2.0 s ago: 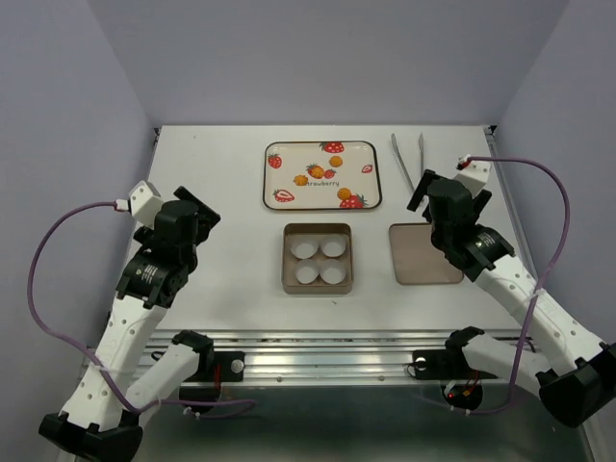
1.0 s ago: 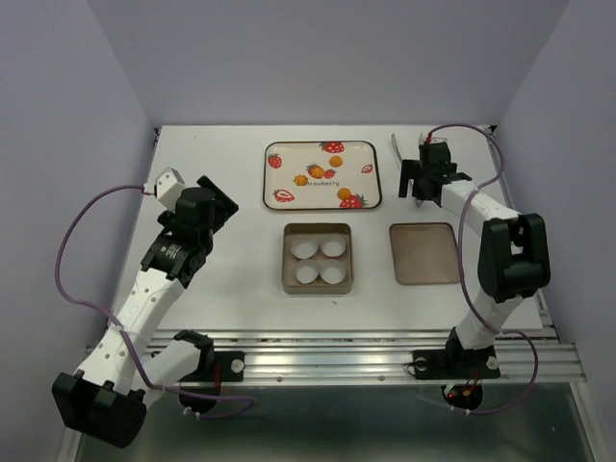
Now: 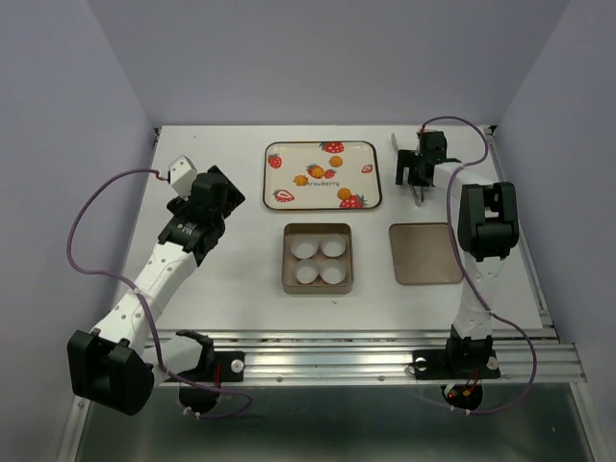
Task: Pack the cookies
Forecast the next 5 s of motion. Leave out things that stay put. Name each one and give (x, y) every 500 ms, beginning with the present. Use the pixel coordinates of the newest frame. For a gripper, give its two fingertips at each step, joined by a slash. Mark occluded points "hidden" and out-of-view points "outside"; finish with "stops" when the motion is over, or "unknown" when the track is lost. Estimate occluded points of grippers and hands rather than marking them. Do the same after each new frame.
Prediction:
metal tongs: (411, 170) (413, 169) (416, 170) (423, 177) (434, 165) (412, 187) (375, 195) (366, 200) (359, 204) (360, 202) (362, 192)
round orange cookie: (344, 193) (344, 193) (344, 193) (344, 193) (344, 193) (344, 193) (344, 193) (344, 193) (344, 193) (345, 190) (345, 174)
robot's right gripper: (402, 181)/(429, 182) (406, 177)/(429, 179) (411, 176)/(424, 177) (419, 183)/(425, 184) (428, 172)/(434, 173) (407, 191)/(417, 193) (368, 201)/(382, 199) (362, 206)/(378, 202) (358, 211)/(373, 207) (360, 211)/(370, 208) (362, 198)/(372, 195)

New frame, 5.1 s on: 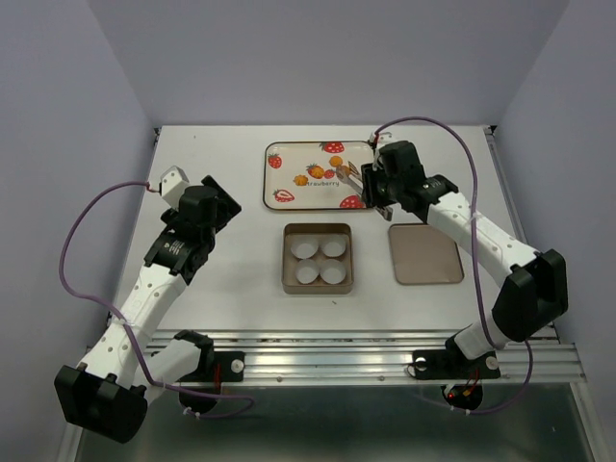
metal tongs: (363, 190) (360, 218) (360, 244) (356, 253) (356, 253) (357, 254) (357, 255) (357, 254) (356, 254) (357, 253) (359, 235)
round orange cookie: (345, 170) (337, 198) (334, 227) (331, 237) (332, 239) (334, 241) (335, 244) stops
robot's left gripper: (203, 220)/(230, 199) (214, 224)/(240, 204) (228, 226)/(255, 210) stops
robot's right gripper: (364, 196)/(374, 194) (362, 221)/(371, 218) (361, 252)/(370, 247) (358, 259)/(366, 254) (358, 259)/(367, 254) (360, 260)/(369, 255) (359, 262)/(368, 257) (358, 262)/(368, 256) (357, 262)/(369, 255) (358, 261)/(369, 254) (362, 239)/(374, 233)

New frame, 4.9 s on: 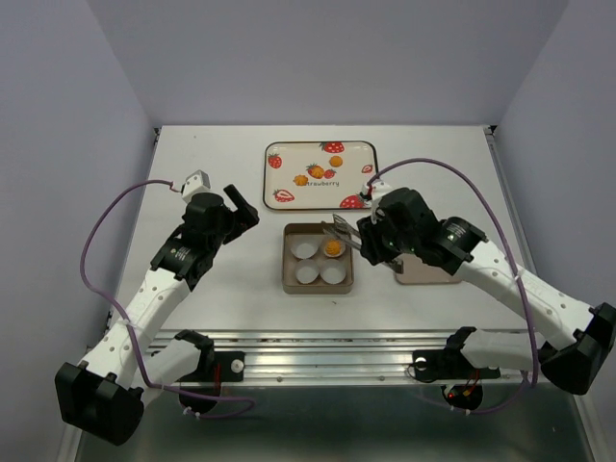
metal tongs: (361, 243) (353, 203) (355, 182) (352, 180) (348, 176) (348, 176) (351, 174) (351, 186) (328, 224) (328, 247) (329, 250)
round orange cookie: (336, 162) (336, 162) (336, 162) (336, 162) (336, 162) (337, 161) (338, 158) (333, 170) (300, 207) (299, 235) (302, 239)
robot's left gripper: (227, 226)/(255, 210) (229, 225)/(256, 209) (231, 216)/(258, 200) (229, 216)/(256, 199) (228, 214)/(255, 197) (228, 213)/(255, 197) (228, 213)/(256, 197) (231, 212)/(258, 195) (232, 221)/(259, 205) (228, 221)/(255, 205) (226, 225)/(253, 209)
robot's right gripper: (362, 251)/(373, 244) (352, 210)/(366, 205) (354, 188)/(368, 184) (351, 185)/(365, 182) (347, 181)/(361, 177) (348, 179)/(359, 176) (350, 176)/(359, 174) (356, 190)/(365, 187) (329, 231)/(337, 225) (331, 254)/(338, 248) (333, 256)/(341, 250)

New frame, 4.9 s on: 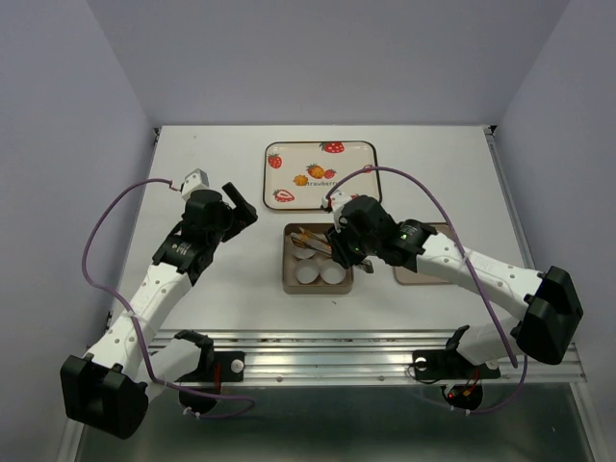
metal tongs: (329, 249) (330, 252) (330, 254) (330, 255) (330, 254) (331, 252) (335, 230) (351, 195) (340, 193) (339, 192) (337, 189)
round orange cookie: (301, 238) (303, 242) (305, 245) (305, 246) stops
robot's right gripper: (333, 256)/(341, 250) (334, 259)/(341, 253) (333, 262)/(340, 255) (332, 263)/(341, 255) (332, 263)/(342, 254) (333, 262)/(343, 253) (337, 244)/(348, 236) (349, 202)/(360, 197) (341, 201)/(352, 195) (340, 198)/(352, 192) (337, 193)/(349, 187)

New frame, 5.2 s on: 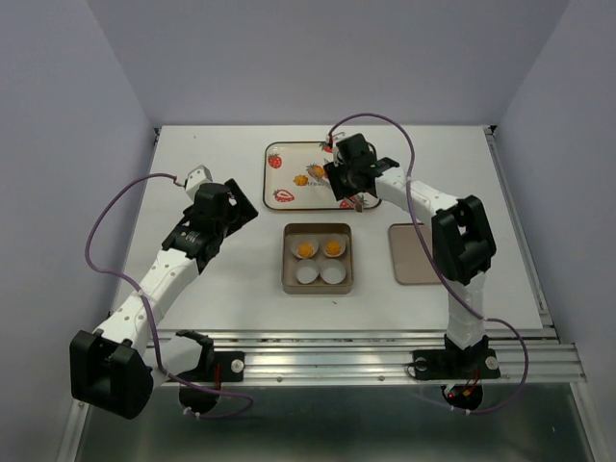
metal tongs: (336, 188) (335, 188) (336, 186) (354, 193) (353, 245) (355, 275) (358, 284) (359, 287) (360, 287) (359, 285) (358, 281)
flower-shaped orange cookie: (318, 171) (319, 171) (319, 169) (336, 169) (322, 221) (322, 255) (330, 265) (333, 270) (334, 272) stops
robot's left gripper: (224, 223)/(251, 206) (224, 223)/(251, 206) (224, 223)/(251, 206) (226, 222)/(253, 205) (240, 223)/(267, 208) (242, 227)/(269, 212) stops
robot's right gripper: (337, 193)/(350, 187) (337, 195)/(346, 191) (338, 191)/(346, 187) (355, 199)/(364, 196) (356, 251)/(365, 246) (357, 282)/(365, 277) (361, 290)/(369, 285) (362, 293)/(371, 288) (362, 295)/(372, 289) (360, 293)/(372, 286) (359, 290)/(372, 283)

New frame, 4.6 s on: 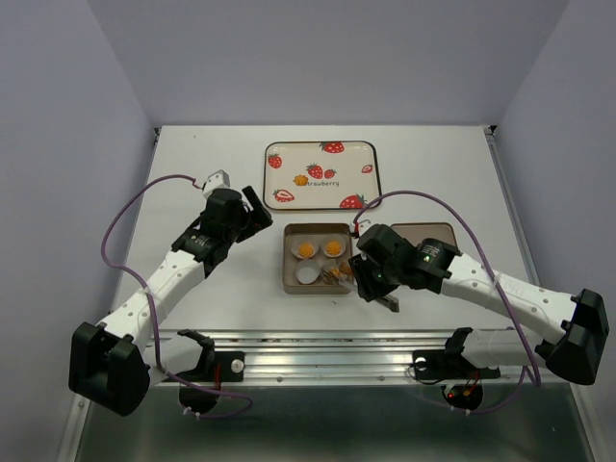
metal tongs: (359, 285) (358, 280) (355, 271) (348, 247) (337, 197) (320, 194) (318, 193) (320, 190) (319, 191) (319, 188) (321, 180)
flower-shaped orange cookie: (300, 180) (300, 180) (300, 180) (300, 180) (300, 180) (300, 180) (301, 180) (302, 179) (302, 179) (303, 176) (303, 168)
robot's left gripper: (241, 228)/(269, 214) (241, 227)/(268, 213) (241, 226)/(268, 213) (238, 226)/(265, 212) (233, 225)/(261, 210) stops
robot's right gripper: (360, 292)/(372, 286) (359, 289)/(372, 282) (357, 281)/(370, 274) (344, 252)/(356, 246) (332, 205)/(346, 200) (319, 201)/(333, 194) (318, 201)/(332, 194) (319, 196)/(333, 190) (319, 199)/(330, 194) (320, 198)/(329, 194) (323, 185)/(331, 182)

